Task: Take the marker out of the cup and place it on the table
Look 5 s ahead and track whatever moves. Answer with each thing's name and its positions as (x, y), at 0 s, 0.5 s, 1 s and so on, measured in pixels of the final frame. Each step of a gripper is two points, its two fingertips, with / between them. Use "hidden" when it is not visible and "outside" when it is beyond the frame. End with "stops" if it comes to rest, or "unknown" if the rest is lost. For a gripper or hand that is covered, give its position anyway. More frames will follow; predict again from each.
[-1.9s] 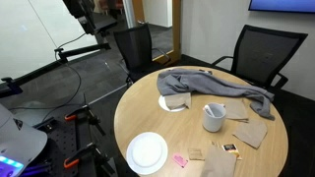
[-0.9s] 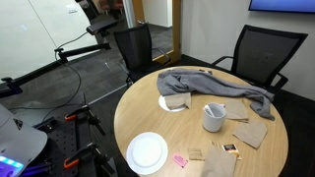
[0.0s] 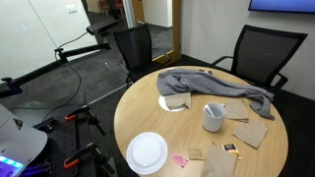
gripper: outside (181, 17)/(186, 1) (185, 43)/(194, 25) (192, 63)/(199, 45) (196, 76)/(202, 59) (196, 78)/(201, 61) (196, 81)/(202, 64) (203, 88)/(208, 70) (203, 93)/(207, 76) (209, 101)/(212, 84) (214, 103)/(215, 90)

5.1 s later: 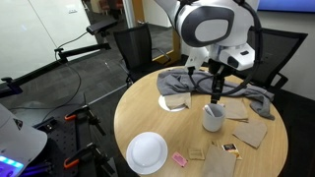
white marker with black cap: (211, 114) (211, 114) (211, 114) (211, 114) (212, 113) (213, 106) (214, 99) (208, 93) (189, 89) (186, 89) (190, 88)
gripper: (214, 103)/(215, 91) (216, 103)/(216, 93) (211, 107)/(212, 98) (207, 110)/(208, 102) (206, 113)/(207, 107) (208, 111)/(208, 108) (210, 99)/(210, 96) (203, 83)/(203, 80) (178, 79)/(178, 76) (177, 80)/(177, 77) (182, 80)/(182, 78)

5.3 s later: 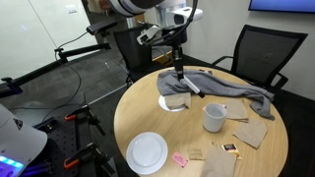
white marker with black cap: (192, 87) (186, 90) (179, 94) (179, 100) (180, 106) (182, 112) (183, 118) (180, 124) stops
gripper: (182, 78)/(181, 76) (172, 82)/(172, 80) (168, 88)/(168, 86) (169, 93)/(169, 91) (171, 99)/(171, 97) (173, 107)/(173, 105) (175, 112)/(175, 110) (175, 113)/(176, 105) (171, 104)/(173, 93) (164, 96)/(167, 85) (161, 83)/(163, 73)

